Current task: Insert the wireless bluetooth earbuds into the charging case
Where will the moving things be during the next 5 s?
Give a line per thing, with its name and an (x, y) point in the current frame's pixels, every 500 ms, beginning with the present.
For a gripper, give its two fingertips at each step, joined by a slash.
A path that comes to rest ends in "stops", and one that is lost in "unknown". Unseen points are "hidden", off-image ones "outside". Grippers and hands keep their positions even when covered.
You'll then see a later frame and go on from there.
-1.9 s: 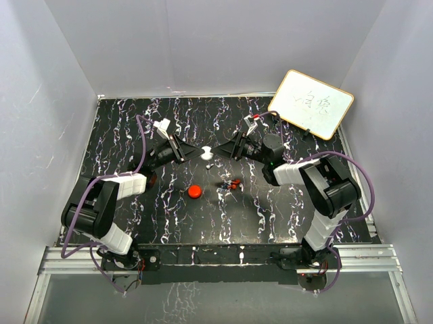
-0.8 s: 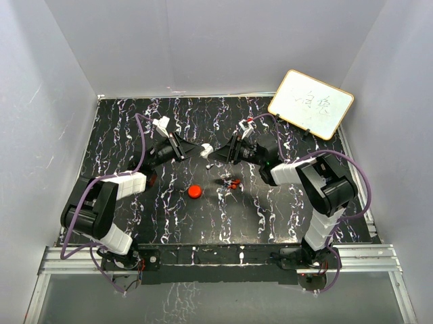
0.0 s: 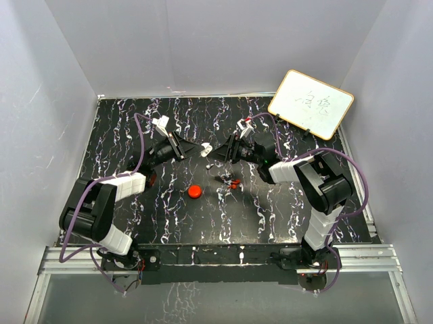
white charging case: (206, 150) (197, 144) (196, 149) (193, 149) (190, 151) (188, 153) stops
robot's left gripper: (203, 148)/(205, 147) (194, 143)/(195, 141) (194, 149)/(194, 147) (191, 149)/(191, 147) (186, 149)/(187, 148) (185, 151)/(185, 149) stops
robot's right gripper: (208, 155)/(213, 155) (219, 157)/(228, 155) (231, 157)/(244, 154) (222, 163)/(235, 156) (217, 173)/(227, 163) (210, 175)/(218, 164) (206, 174)/(213, 163) (207, 179)/(213, 169) (208, 173)/(215, 163) (208, 169)/(214, 162) (209, 172)/(214, 165)

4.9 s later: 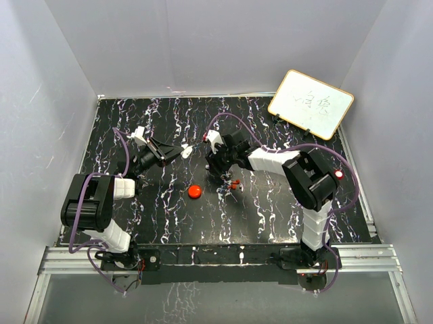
white earbud: (208, 167) (208, 167) hidden hidden hidden hidden hidden hidden hidden hidden (214, 158)
robot's right gripper: (209, 171)/(214, 165) (209, 172)/(213, 167) (207, 171)/(211, 166) (207, 172)/(211, 167) (207, 171)/(211, 167) (206, 170)/(210, 165) (206, 170)/(210, 165) (206, 168)/(209, 165) (206, 168)/(208, 166) (207, 166)/(207, 166) (213, 161)/(214, 160)

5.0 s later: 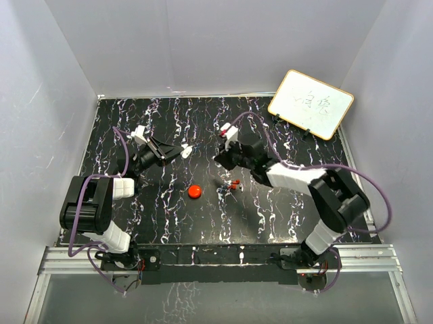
white charging case: (186, 151) (187, 145) (202, 147) (203, 149) (205, 152) stops
white earbud: (214, 158) (214, 151) (208, 154) (208, 152) (207, 146) stops
robot's left gripper: (182, 150)/(183, 148) (184, 144)/(185, 142) (199, 146)/(199, 144) (201, 148)/(201, 146) (204, 150)/(204, 148) stops
robot's right gripper: (214, 159)/(215, 158) (215, 152)/(216, 151) (209, 155)/(210, 154) (209, 152)/(210, 152) (208, 148)/(209, 147) stops

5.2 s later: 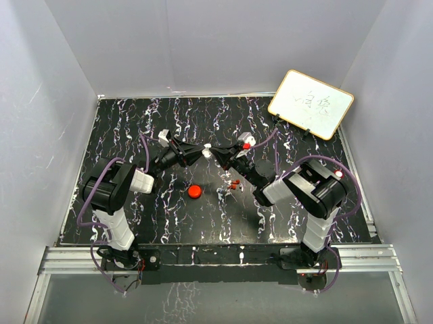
robot's left gripper: (206, 150)/(205, 147) (206, 147)/(205, 144) (206, 143)/(206, 141) (200, 144)/(199, 141) (197, 145)/(197, 143) stops
robot's right gripper: (210, 147)/(211, 147) (210, 147)/(211, 146) (211, 145)/(216, 140) (231, 123)/(239, 121) (235, 169)/(246, 166) (236, 189)/(248, 187) (230, 188)/(243, 186) (223, 184)/(235, 182) (218, 183)/(229, 181) (222, 188)/(234, 186) (227, 187)/(240, 184)

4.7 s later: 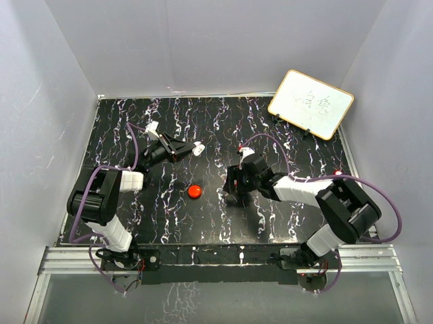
robot's right gripper: (224, 188)/(236, 186) (229, 186)/(242, 184) (233, 190)/(247, 187) (236, 194)/(251, 191) (236, 189)/(252, 188) (239, 191)/(254, 190) (240, 195)/(256, 194) (241, 193)/(258, 193) (245, 183)/(262, 184) (247, 184)/(263, 184) (241, 184)/(257, 183)

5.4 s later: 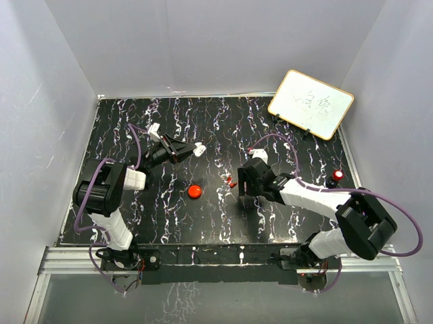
white charging case: (200, 149) (200, 149) (200, 149) (198, 149) (197, 150) (185, 143) (173, 139) (164, 136) stops
robot's left gripper: (196, 148)/(196, 146) (196, 148)/(196, 146) (196, 148)/(196, 146) (196, 149)/(196, 147) (195, 149)/(195, 147) (180, 141)/(180, 139) (170, 138)/(170, 136) (160, 136)/(160, 134) stops
robot's right gripper: (241, 189)/(256, 188) (242, 195)/(254, 193) (241, 191)/(248, 190) (245, 188)/(248, 188) (245, 181)/(247, 181) (243, 171)/(245, 170) (240, 163)/(242, 162) (237, 161)/(241, 159) (233, 162)/(238, 160) stops

